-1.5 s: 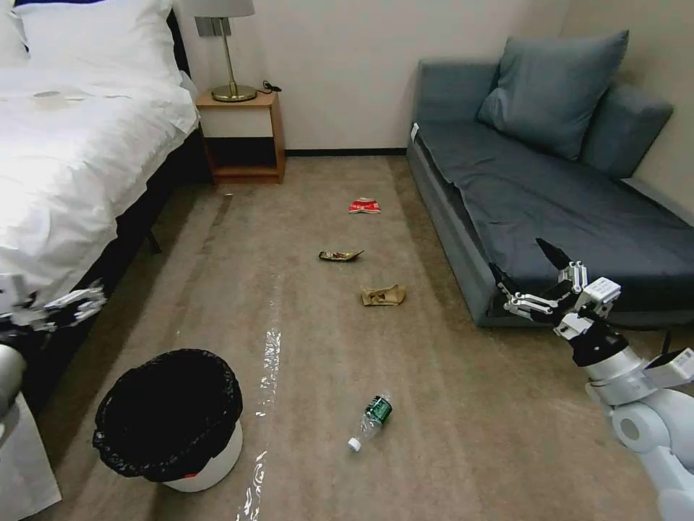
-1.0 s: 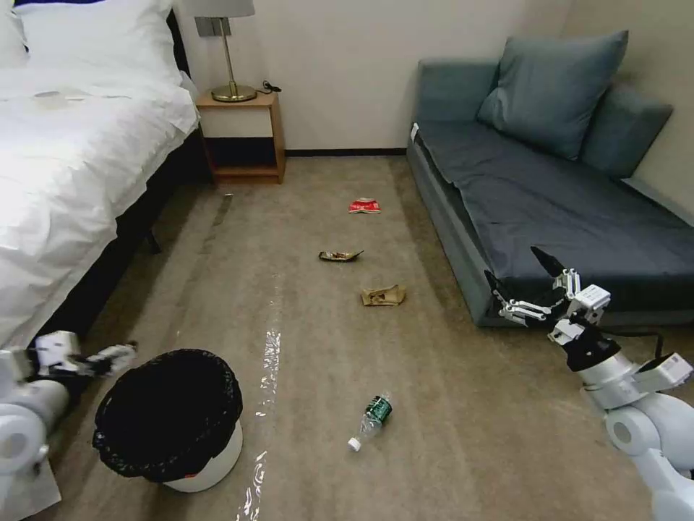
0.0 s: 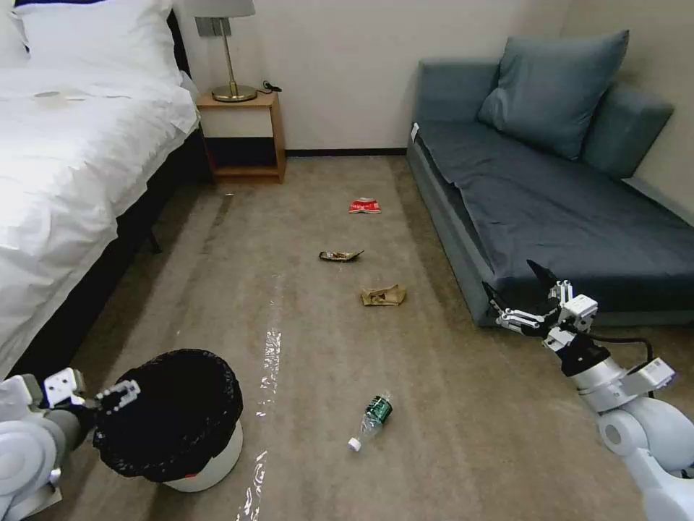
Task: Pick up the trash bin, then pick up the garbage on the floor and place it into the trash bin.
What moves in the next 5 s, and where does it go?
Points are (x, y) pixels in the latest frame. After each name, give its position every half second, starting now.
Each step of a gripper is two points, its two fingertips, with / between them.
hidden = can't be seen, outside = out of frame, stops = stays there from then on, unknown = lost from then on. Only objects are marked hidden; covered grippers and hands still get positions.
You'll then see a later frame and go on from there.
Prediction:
white trash bin with black liner: (170, 419) (170, 419) (170, 419) (173, 419) (178, 418) (184, 379) (189, 330) (189, 286) (180, 279) (176, 283) (168, 298)
robot's left gripper: (89, 415)/(141, 387) (85, 424)/(135, 392) (82, 423)/(133, 391) (105, 427)/(145, 399) (125, 422)/(139, 411) (140, 418)/(141, 417) (133, 375)/(134, 375) (143, 254)/(144, 254) (128, 243)/(129, 243) (123, 260)/(124, 261) (113, 273)/(114, 273)
robot's right gripper: (530, 263)/(486, 285) (532, 268)/(488, 290) (535, 269)/(491, 291) (537, 268)/(492, 290) (537, 266)/(492, 288) (537, 266)/(492, 289) (539, 264)/(493, 288) (538, 258)/(492, 277) (509, 232)/(475, 263) (406, 321)/(413, 363) (364, 360)/(382, 398)

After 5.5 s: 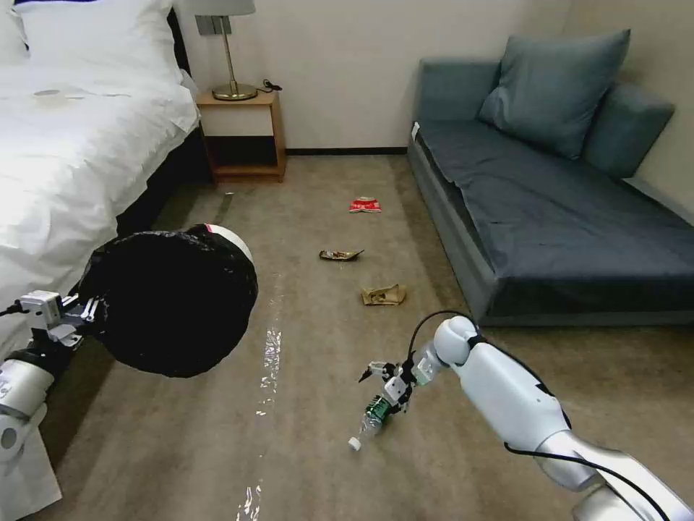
white trash bin with black liner: (170, 300) (171, 304) (178, 307) (181, 310) (186, 308) (193, 309) (195, 311) (197, 314) (214, 313) (215, 304) (216, 301)
clear plastic bottle with green label: (372, 420) (372, 420) (372, 420) (372, 420) (372, 420) (378, 410) (420, 351) (460, 264) (336, 264) (262, 271) (195, 258)
robot's left gripper: (116, 277)/(117, 277) (116, 282)/(117, 282) (126, 288)/(127, 288) (127, 289)/(128, 289) (128, 287)/(129, 287) (138, 286)/(139, 286) (146, 287)/(147, 288) (139, 297)/(140, 297) (166, 309)/(167, 309) (170, 303)/(170, 303) (171, 297)/(171, 297)
robot's right gripper: (361, 381)/(386, 413) (353, 389)/(380, 418) (359, 402)/(386, 430) (359, 401)/(386, 428) (364, 402)/(390, 428) (374, 403)/(385, 415) (427, 348)/(430, 354) (471, 253)/(467, 263) (335, 269)/(331, 281) (273, 277)/(270, 288) (197, 267)/(194, 277)

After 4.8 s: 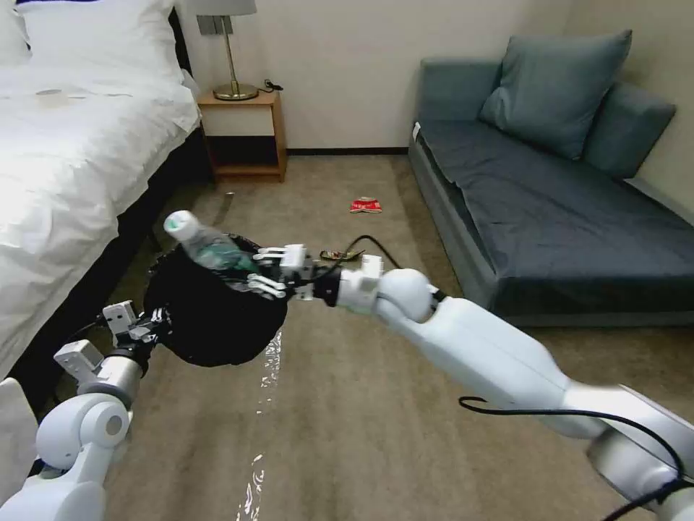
white trash bin with black liner: (215, 300) (217, 303) (218, 305) (218, 305) (214, 302) (203, 302) (189, 315) (177, 317) stops
clear plastic bottle with green label: (216, 251) (164, 269) (173, 277) (196, 295) (228, 322) (218, 320) (204, 332) stops
crumpled brown paper bag: hidden (384, 296) hidden hidden hidden (384, 296) (384, 296) (384, 296) (384, 296) (385, 304) (387, 311)
robot's left gripper: (170, 297)/(170, 297) (170, 300)/(170, 299) (169, 302)/(170, 302) (170, 302)/(171, 302) (163, 303)/(164, 302) (152, 299)/(153, 298) (143, 305)/(144, 305) (128, 310)/(129, 310) (130, 310)/(131, 310) (124, 312)/(125, 312) (130, 312)/(131, 312)
robot's right gripper: (223, 259)/(219, 270) (179, 275)/(176, 286) (195, 276)/(192, 290) (198, 264)/(191, 309) (182, 231)/(173, 295) (357, 79)/(308, 115) (500, 181)/(450, 190) (514, 241)/(465, 249) (494, 253)/(447, 264) stops

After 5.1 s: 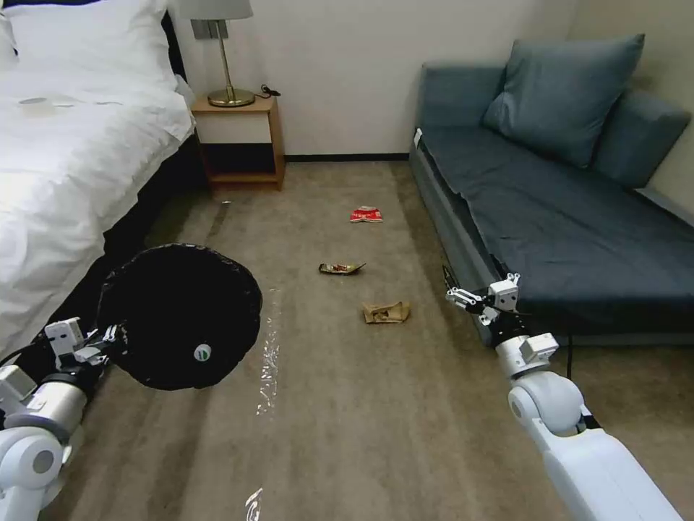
white trash bin with black liner: (180, 317) (178, 316) (176, 315) (178, 316) (176, 314) (178, 313) (178, 313) (179, 312) (180, 310) (185, 308) (190, 307)
clear plastic bottle with green label: (200, 333) (197, 332) (194, 331) (196, 332) (194, 330) (196, 329) (196, 329) (197, 328) (198, 327) (204, 324) (209, 323)
crumpled brown paper bag: (387, 313) (390, 334) (393, 356) (398, 382) (399, 393) (399, 393) (400, 397) (401, 409) (402, 420) (404, 426) (404, 431)
yellow and brown snack wrapper: (340, 268) (341, 284) (342, 300) (343, 319) (343, 326) (343, 326) (344, 329) (344, 338) (344, 345) (344, 349) (345, 353)
robot's left gripper: (130, 312)/(130, 312) (121, 311)/(122, 310) (124, 310)/(125, 310) (128, 310)/(129, 309) (125, 308)/(126, 308) (126, 307)/(127, 307) (128, 306)/(128, 306) (129, 306)/(129, 306) (130, 305)/(131, 305) (131, 305)/(132, 305) (139, 301)/(140, 300)
robot's right gripper: (491, 256)/(445, 268) (484, 255)/(439, 267) (483, 255)/(438, 267) (484, 256)/(439, 267) (475, 258)/(432, 271) (470, 260)/(427, 273) (465, 261)/(423, 275) (464, 262)/(423, 276) (458, 265)/(417, 279) (457, 264)/(419, 287) (428, 342)/(435, 383)

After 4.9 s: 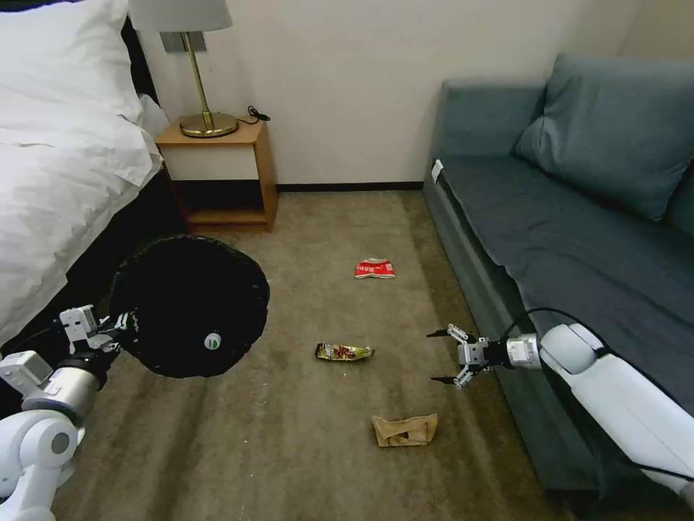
white trash bin with black liner: (190, 306) (190, 309) (192, 311) (194, 310) (195, 313) (197, 314) (198, 313) (196, 314) (210, 321) (218, 325) (225, 328)
clear plastic bottle with green label: (209, 322) (209, 325) (210, 326) (212, 325) (213, 327) (214, 328) (215, 327) (213, 329) (224, 335) (231, 339) (238, 343)
crumpled brown paper bag: (404, 431) (404, 431) (404, 431) (404, 431) (404, 431) (403, 433) (398, 410) (399, 279) (311, 265) (277, 281) (242, 297)
robot's left gripper: (140, 299)/(141, 299) (140, 304)/(141, 304) (142, 305)/(142, 305) (146, 303)/(146, 303) (146, 305)/(147, 305) (147, 306)/(148, 306) (147, 305)/(148, 304) (148, 307)/(148, 307) (158, 312)/(159, 312) (179, 324)/(180, 324) (184, 327)/(184, 327)
robot's right gripper: (429, 334)/(431, 376) (415, 379)/(431, 420) (412, 390)/(426, 428) (410, 398)/(424, 437) (403, 404)/(415, 438) (408, 423)/(412, 435) (407, 409)/(407, 409) (410, 300)/(410, 301) (348, 258)/(348, 259) (271, 314)/(271, 315) (247, 319)/(247, 319)

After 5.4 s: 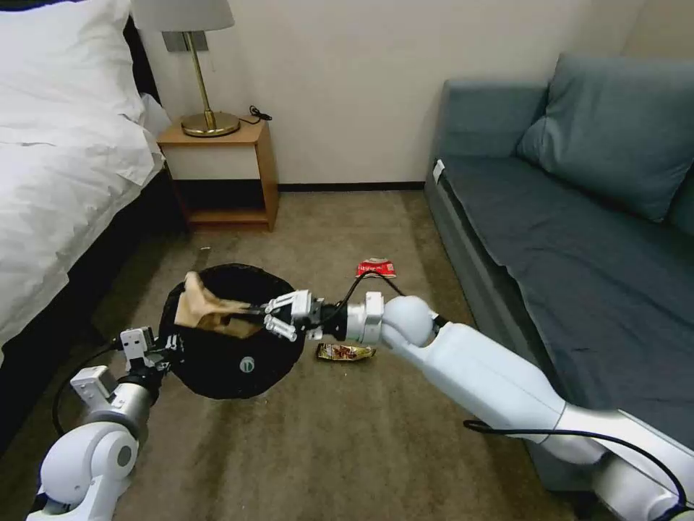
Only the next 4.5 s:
white trash bin with black liner: (231, 331) (232, 330) (229, 329) (219, 325) (210, 322) (204, 321) (206, 322) (206, 324) stops
clear plastic bottle with green label: (244, 346) (245, 346) (241, 344) (232, 341) (223, 338) (217, 337) (218, 338) (218, 340) stops
crumpled brown paper bag: (215, 310) (217, 330) (217, 341) (213, 338) (209, 335) (207, 334) (206, 336) (206, 338) stops
robot's left gripper: (183, 323)/(184, 323) (182, 321)/(182, 321) (182, 321)/(183, 320) (168, 316)/(168, 316) (148, 314)/(149, 314) (150, 315)/(150, 315) (148, 315)/(149, 315) (149, 321)/(150, 321) stops
robot's right gripper: (237, 314)/(237, 314) (217, 325)/(217, 326) (225, 310)/(220, 341) (261, 250)/(244, 306) (371, 162)/(337, 188) (356, 206)/(334, 236) (359, 270)/(348, 301) (363, 317)/(356, 349) (364, 329)/(359, 361) (369, 327)/(363, 358)

